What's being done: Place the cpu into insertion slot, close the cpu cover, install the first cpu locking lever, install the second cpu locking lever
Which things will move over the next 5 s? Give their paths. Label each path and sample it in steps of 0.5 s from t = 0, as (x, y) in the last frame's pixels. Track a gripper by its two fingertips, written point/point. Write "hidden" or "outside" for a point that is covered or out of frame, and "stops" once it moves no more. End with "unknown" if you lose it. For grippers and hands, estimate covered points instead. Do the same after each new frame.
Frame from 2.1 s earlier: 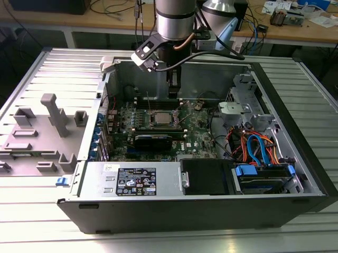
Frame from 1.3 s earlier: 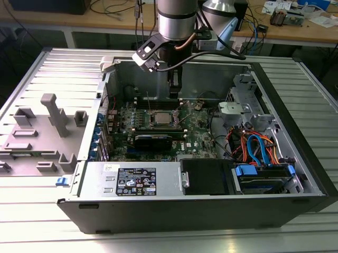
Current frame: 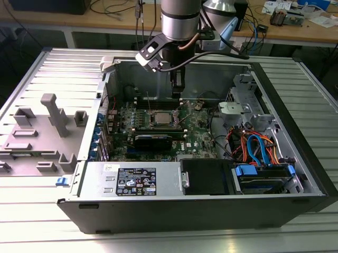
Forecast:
gripper: (176, 98)/(176, 98) (177, 98)/(177, 98) (179, 98)/(179, 98) (179, 98)/(179, 98) (180, 98)/(180, 98) (183, 98)/(183, 98) stops

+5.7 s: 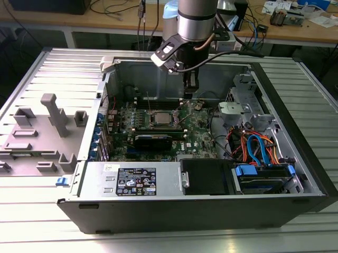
gripper: (187, 98)/(187, 98) (188, 98)/(188, 98) (188, 98)/(188, 98) (189, 98)/(189, 98) (190, 98)/(190, 98) (190, 98)/(190, 98) (190, 98)/(190, 98) (190, 98)/(190, 98) (193, 98)/(193, 98) (195, 99)/(195, 99) (195, 101)/(195, 101)

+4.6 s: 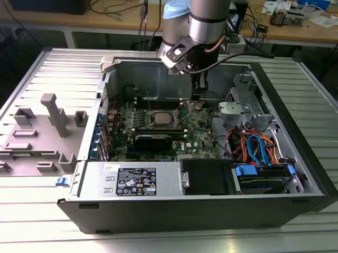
gripper: (195, 99)/(195, 99) (196, 102)/(196, 101) (197, 104)/(197, 104) (198, 106)/(198, 106) (198, 107)/(198, 107) (197, 108)/(197, 108) (197, 108)/(197, 108) (197, 108)/(197, 108) (197, 108)/(197, 108) (193, 108)/(193, 108) (189, 108)/(189, 108)

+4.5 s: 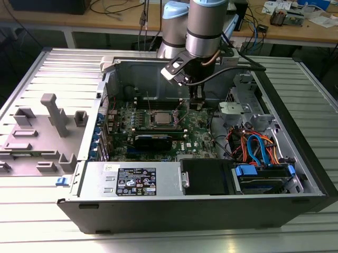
metal cpu cover: (182, 111) (179, 110) (178, 110) (176, 110) (171, 113) (166, 116) stops
gripper: (193, 108)/(193, 108) (189, 108)/(189, 108) (185, 108)/(185, 108) (183, 108)/(183, 108) (182, 108)/(182, 108) (181, 108)/(181, 108) (181, 108)/(181, 108) (180, 108)/(180, 108) (175, 109)/(175, 109) (169, 110)/(169, 110) (164, 112)/(164, 112)

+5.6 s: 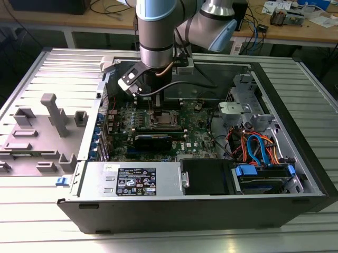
gripper: (157, 115)/(157, 115) (156, 117)/(156, 117) (155, 117)/(155, 117) (155, 117)/(155, 117) (155, 117)/(155, 117) (159, 117)/(159, 117) (165, 117)/(165, 117) stops

